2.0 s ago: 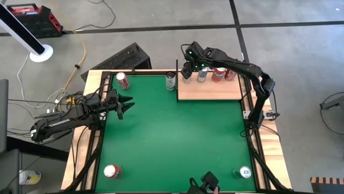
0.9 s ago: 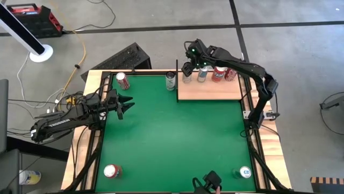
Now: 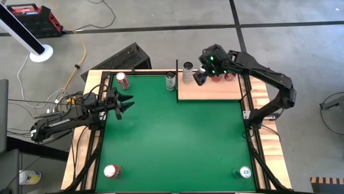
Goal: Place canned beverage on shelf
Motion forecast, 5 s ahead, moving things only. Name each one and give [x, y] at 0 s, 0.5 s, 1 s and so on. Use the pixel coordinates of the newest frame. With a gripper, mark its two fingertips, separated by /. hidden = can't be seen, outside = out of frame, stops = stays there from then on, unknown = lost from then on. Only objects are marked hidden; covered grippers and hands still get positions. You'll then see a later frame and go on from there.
silver can with black lid: [170, 81] [170, 81] [170, 81] [170, 81] [170, 81] [170, 81] [170, 81] [170, 81] [166, 80] [172, 76] [178, 75]
robot's left gripper: [134, 97]/[135, 102] [134, 94]/[135, 99] [142, 89]/[144, 93] [156, 94]/[158, 98] [162, 75]/[167, 82] [166, 67]/[169, 79] [170, 70]/[173, 81] [173, 72]/[175, 83] [169, 75]/[171, 82] [167, 62]/[170, 71] [189, 70]/[190, 79]
robot's right gripper: [193, 76]/[201, 68] [207, 93]/[216, 85] [216, 107]/[222, 97] [217, 111]/[222, 99] [211, 108]/[216, 98] [202, 108]/[210, 100] [201, 108]/[209, 101] [202, 107]/[209, 100] [203, 110]/[209, 101] stops

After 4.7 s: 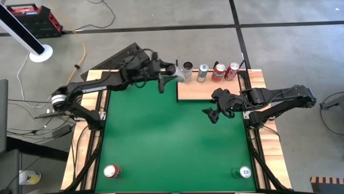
silver can with black lid: [176, 73] [180, 77] [185, 80] [187, 83] stops
robot's left gripper: [175, 65]/[177, 74] [192, 75]/[193, 84] [193, 80]/[194, 88] [191, 76]/[192, 84] [190, 77]/[191, 84] [191, 78]/[192, 85] [190, 75]/[192, 86] [194, 74]/[196, 86] [186, 60]/[188, 75] [154, 72]/[156, 78] [139, 86]/[139, 86]
robot's right gripper: [202, 111]/[209, 102] [202, 111]/[209, 102] [202, 111]/[209, 102] [202, 109]/[209, 100] [202, 109]/[209, 100] [202, 110]/[208, 102] [202, 110]/[208, 102] [202, 110]/[208, 101] [196, 109]/[202, 100] [187, 101]/[190, 96] [186, 94]/[187, 94]

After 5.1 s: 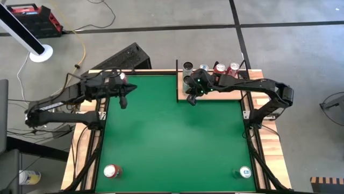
robot's left gripper: [137, 86]/[137, 86] [137, 86]/[137, 86] [135, 84]/[135, 84] [132, 71]/[133, 72] [131, 69]/[135, 72] [138, 69]/[142, 73] [139, 66]/[143, 70] stops
robot's right gripper: [186, 93]/[186, 93] [186, 89]/[186, 89] [187, 92]/[188, 92] [197, 96]/[197, 96] [202, 113]/[202, 113] [237, 158]/[237, 158] [251, 157]/[251, 157] [251, 159]/[253, 157] [247, 163]/[255, 157] [244, 176]/[256, 166] [240, 179]/[251, 169]

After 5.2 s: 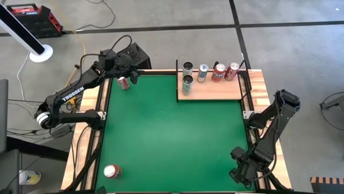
robot's left gripper: [141, 67]/[145, 71] [141, 67]/[144, 70] [140, 66]/[144, 70] [140, 66]/[144, 70] [141, 66]/[144, 69] [142, 67]/[145, 70] [145, 73]/[148, 77] [147, 77]/[150, 81] stops
robot's right gripper: [240, 177]/[252, 168] [240, 178]/[251, 169] [242, 179]/[253, 170] [245, 179]/[253, 172] [245, 162]/[253, 156] [223, 135]/[229, 127] [218, 114]/[223, 107] [220, 101]/[225, 95] [223, 94]/[229, 88] [225, 92]/[230, 86] [226, 91]/[232, 85]

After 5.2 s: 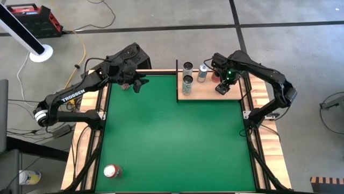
green can: hidden [222, 88] [223, 89] [224, 89] [224, 89] [224, 89] [223, 89] [222, 89] [216, 89] [211, 89] [206, 89]
robot's right gripper: [226, 91]/[231, 85] [225, 93]/[231, 88] [227, 93]/[233, 88] [225, 93]/[232, 87] [226, 88]/[233, 82] [229, 85]/[236, 83] [235, 84]/[235, 84] [233, 85]/[233, 85] [227, 87]/[227, 87] [217, 87]/[217, 87] [210, 88]/[210, 88]

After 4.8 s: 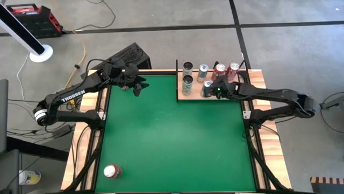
robot's left gripper: [147, 80]/[150, 84] [146, 81]/[149, 86] [147, 81]/[150, 85] [147, 81]/[150, 85] [147, 81]/[149, 85] [147, 81]/[149, 85] [147, 81]/[149, 85] [146, 81]/[149, 85] [124, 69]/[130, 71] [123, 70]/[129, 72] [128, 79]/[134, 82]
robot's right gripper: [211, 87]/[211, 87] [214, 92]/[214, 92] [208, 99]/[208, 99] [206, 95]/[206, 95] [206, 90]/[206, 90] [205, 87]/[205, 87] [204, 87]/[204, 87] [203, 94]/[204, 94] [203, 93]/[203, 93] [201, 98]/[201, 98] [200, 100]/[200, 100]

